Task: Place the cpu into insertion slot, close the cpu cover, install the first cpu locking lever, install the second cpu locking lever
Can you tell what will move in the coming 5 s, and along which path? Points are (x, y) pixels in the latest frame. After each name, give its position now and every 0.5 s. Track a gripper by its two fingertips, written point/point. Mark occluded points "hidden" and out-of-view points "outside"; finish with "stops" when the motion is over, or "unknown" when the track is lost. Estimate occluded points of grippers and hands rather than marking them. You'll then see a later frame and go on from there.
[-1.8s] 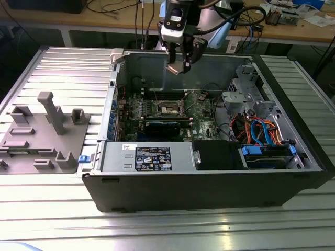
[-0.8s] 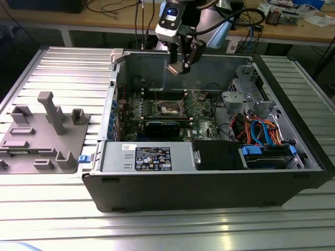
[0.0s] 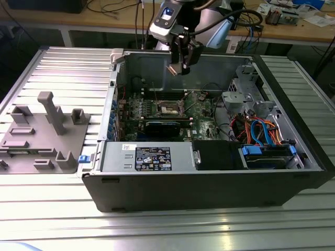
gripper: (184, 74)/(175, 65) (184, 74)/(175, 65) (183, 77)/(176, 67) (182, 78)/(176, 69) (181, 80)/(175, 70) stops

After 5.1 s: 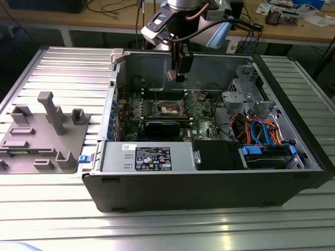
square silver CPU: (174, 75) (174, 76) (174, 77) (174, 78) (174, 78) (174, 79) (174, 80) (174, 81) stops
gripper: (179, 82)/(175, 72) (179, 82)/(176, 72) (179, 83)/(176, 74) (178, 84)/(176, 74) (178, 85)/(176, 75) (178, 86)/(176, 76) (177, 87)/(176, 77) (177, 88)/(175, 78) stops

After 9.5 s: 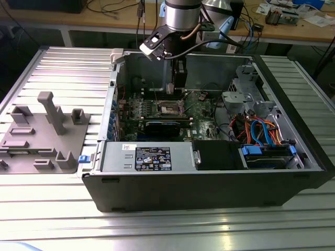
square silver CPU: (173, 88) (173, 89) (173, 90) (173, 91) (172, 94) (172, 96) (172, 97) (172, 97) (173, 97) (172, 99) (172, 101)
gripper: (177, 95)/(175, 85) (177, 95)/(175, 85) (177, 96)/(175, 87) (177, 98)/(175, 88) (176, 100)/(175, 91) (176, 103)/(174, 93) (176, 103)/(174, 93) (176, 103)/(174, 93) (176, 104)/(175, 94) (175, 106)/(174, 96) (175, 107)/(173, 97)

